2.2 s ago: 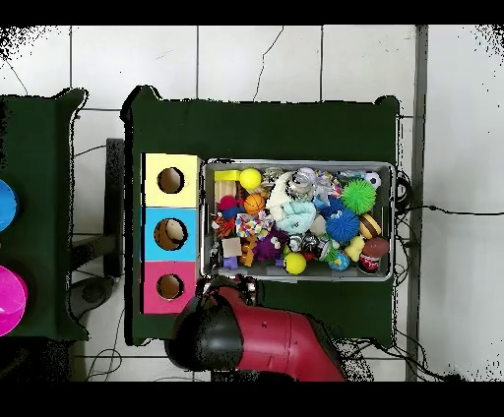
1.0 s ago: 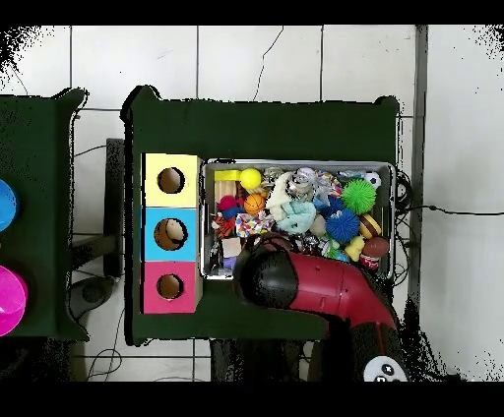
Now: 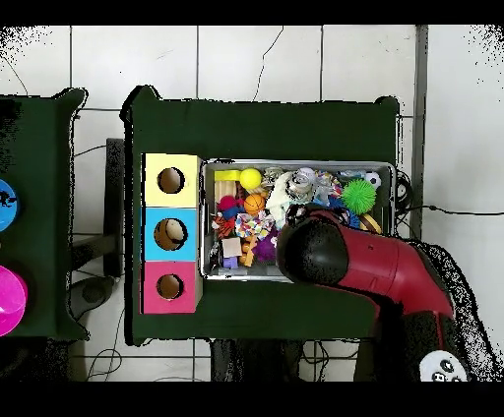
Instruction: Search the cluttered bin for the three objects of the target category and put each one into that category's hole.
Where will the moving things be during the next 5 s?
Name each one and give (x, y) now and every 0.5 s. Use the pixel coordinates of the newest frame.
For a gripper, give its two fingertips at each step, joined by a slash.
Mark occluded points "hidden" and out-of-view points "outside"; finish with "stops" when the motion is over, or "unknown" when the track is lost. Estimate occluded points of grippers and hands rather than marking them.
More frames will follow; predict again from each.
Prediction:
gripper: (313, 205)/(332, 207) (293, 199)/(311, 200) (262, 202)/(279, 201) (245, 199)/(262, 197) (246, 181)/(263, 179) (252, 174)/(268, 172) (255, 178)/(270, 177) (250, 185)/(266, 184) (249, 191)/(265, 190) (248, 198)/(263, 197) (244, 209)/(259, 208)

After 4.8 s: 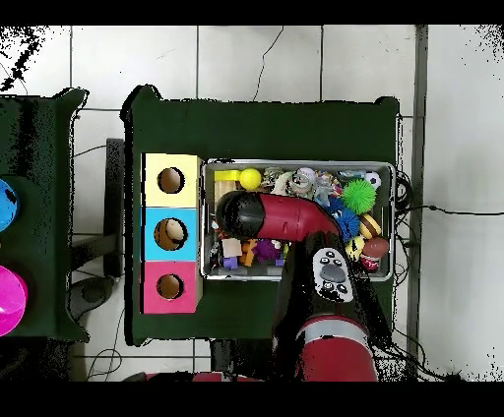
crumpled multicolored wrapper: hidden hidden hidden hidden hidden hidden hidden (261, 213) (245, 203) (203, 190) (177, 181)
gripper: (246, 203)/(261, 202) (243, 215)/(258, 213) (246, 222)/(260, 220) (248, 229)/(262, 228) (257, 229)/(258, 229) (258, 230)/(258, 230) (262, 231)/(262, 231) (262, 217)/(262, 217) (238, 205)/(238, 205) (203, 197)/(203, 197) (173, 192)/(173, 192)

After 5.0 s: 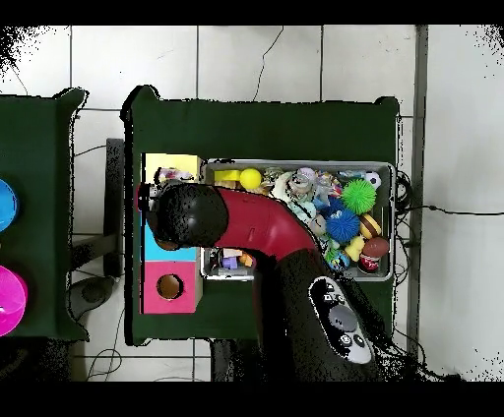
crumpled multicolored wrapper: (175, 180) (174, 168) (187, 165) (198, 168) (184, 179) (176, 183) (174, 180) (179, 170) (182, 159) (185, 157) (185, 163)
gripper: (168, 190)/(168, 190) (166, 178)/(166, 178) (182, 174)/(182, 174) (190, 178)/(190, 178) (180, 188)/(180, 188) (171, 192)/(171, 192) (168, 186)/(168, 186) (170, 179)/(170, 179) (174, 163)/(174, 163) (182, 161)/(182, 161) (181, 169)/(181, 169)

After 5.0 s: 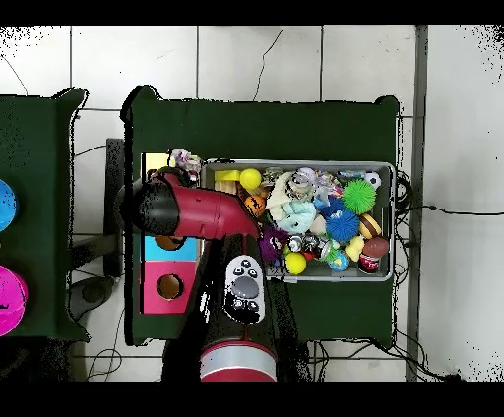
crumpled multicolored wrapper: (185, 163) (179, 173) (177, 174) (177, 172) (173, 175) (173, 177) (173, 180) stops
gripper: (181, 169)/(181, 169) (174, 183)/(174, 183) (173, 182)/(173, 182) (173, 178)/(173, 178) (173, 182)/(173, 182) (173, 183)/(173, 183) (175, 182)/(175, 182) (174, 181)/(176, 181) (171, 176)/(184, 177) (169, 180)/(182, 181) (159, 197)/(176, 199)

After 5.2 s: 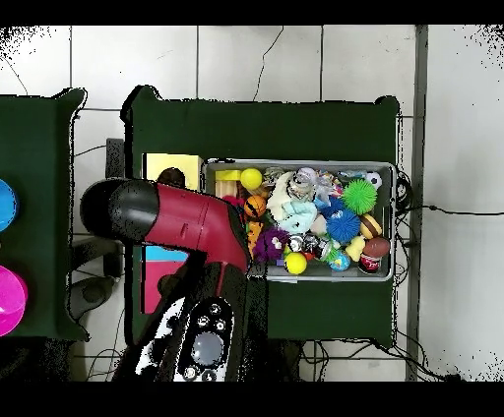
gripper: (161, 204)/(179, 205) (178, 203)/(196, 204) (215, 202)/(233, 204) (250, 202)/(267, 204) (276, 196)/(294, 198) (301, 193)/(319, 195) (312, 177)/(330, 178) (316, 158)/(334, 158) (323, 149)/(341, 149) (331, 153)/(348, 153) (331, 150)/(347, 149)

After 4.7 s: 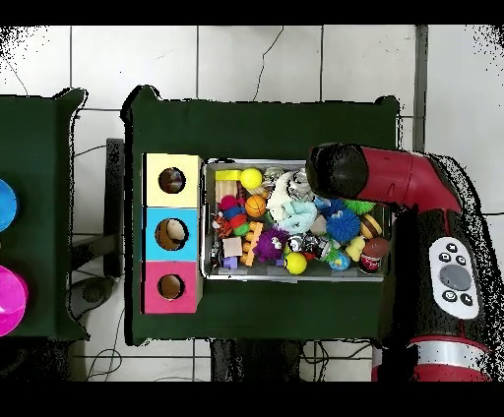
gripper: (331, 153)/(348, 153) (331, 149)/(348, 148) (332, 146)/(349, 145) (326, 145)/(343, 144) (318, 147)/(334, 145) (319, 151)/(334, 150) (318, 155)/(334, 153) (314, 160)/(329, 157) (314, 159)/(329, 156) (317, 159)/(332, 157) (338, 165)/(354, 164)

